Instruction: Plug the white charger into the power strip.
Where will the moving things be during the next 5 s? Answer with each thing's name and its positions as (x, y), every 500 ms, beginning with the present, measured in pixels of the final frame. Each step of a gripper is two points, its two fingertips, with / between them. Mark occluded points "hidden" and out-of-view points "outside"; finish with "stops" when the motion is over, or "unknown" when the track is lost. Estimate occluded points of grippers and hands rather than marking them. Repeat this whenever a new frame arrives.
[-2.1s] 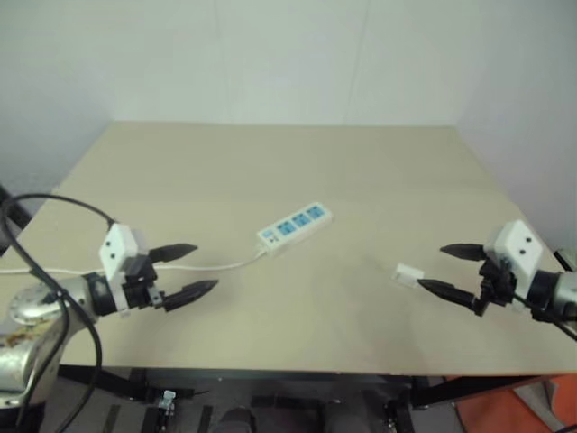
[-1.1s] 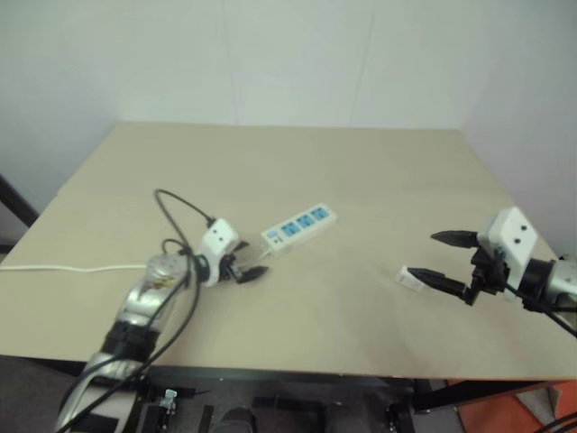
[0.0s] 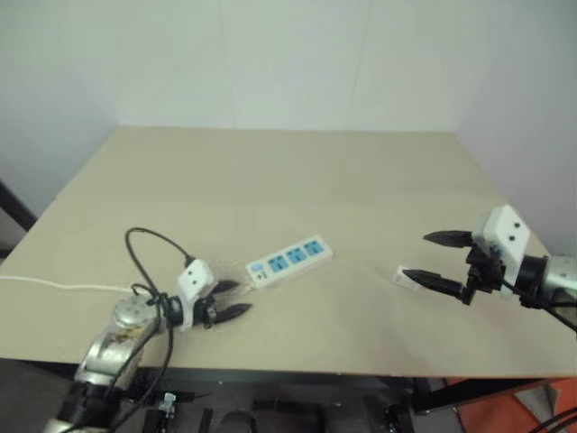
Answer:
white power strip with blue sockets: (289, 262) (292, 262) (292, 262) (293, 262) (297, 262) (297, 262) (297, 261) (304, 260) (314, 276) (324, 293) (329, 301)
left gripper: (241, 284)/(252, 305) (251, 249)/(271, 277) (273, 254)/(288, 286) (268, 253)/(283, 283) (268, 250)/(284, 279) (266, 246)/(282, 276) (265, 252)/(280, 280) (279, 251)/(292, 282) (288, 263)/(296, 295) (297, 275)/(301, 309) (301, 281)/(303, 315)
right gripper: (423, 237)/(402, 271) (421, 238)/(400, 272) (423, 238)/(401, 271) (421, 237)/(397, 271) (420, 236)/(396, 270) (418, 237)/(395, 272) (418, 237)/(394, 272) (421, 237)/(397, 272) (417, 235)/(395, 266) (412, 233)/(392, 259) (413, 245)/(396, 269)

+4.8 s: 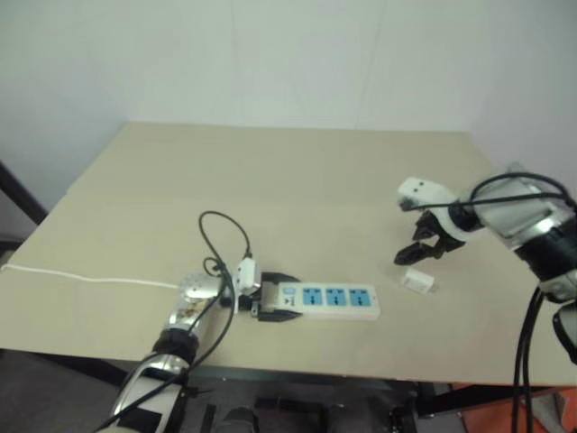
white USB charger: (418, 281) (418, 281) (417, 281) (419, 281) (356, 234) (311, 272) (303, 281) (306, 284) (309, 285) stops
right gripper: (412, 239)/(394, 262) (414, 257)/(400, 283) (408, 271)/(394, 296) (409, 274)/(401, 287) (349, 222)/(342, 232) (304, 258)/(297, 271) (295, 268)/(288, 282) (298, 271)/(292, 285) (301, 272)/(294, 286) (302, 272)/(296, 288) (301, 276)/(295, 291)

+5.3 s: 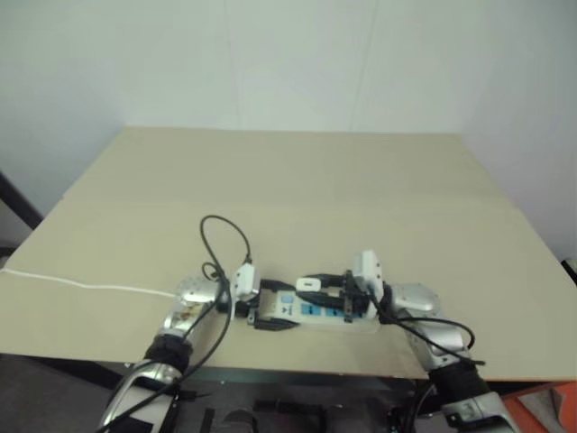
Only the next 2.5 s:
left gripper: (300, 290)/(301, 324) (302, 292)/(302, 326) (302, 293)/(303, 327) (297, 291)/(297, 326) (266, 275)/(269, 312) (234, 259)/(241, 299)
right gripper: (301, 279)/(295, 293) (305, 281)/(299, 297) (308, 284)/(302, 301) (318, 284)/(310, 312) (347, 276)/(340, 309) (375, 268)/(370, 306)

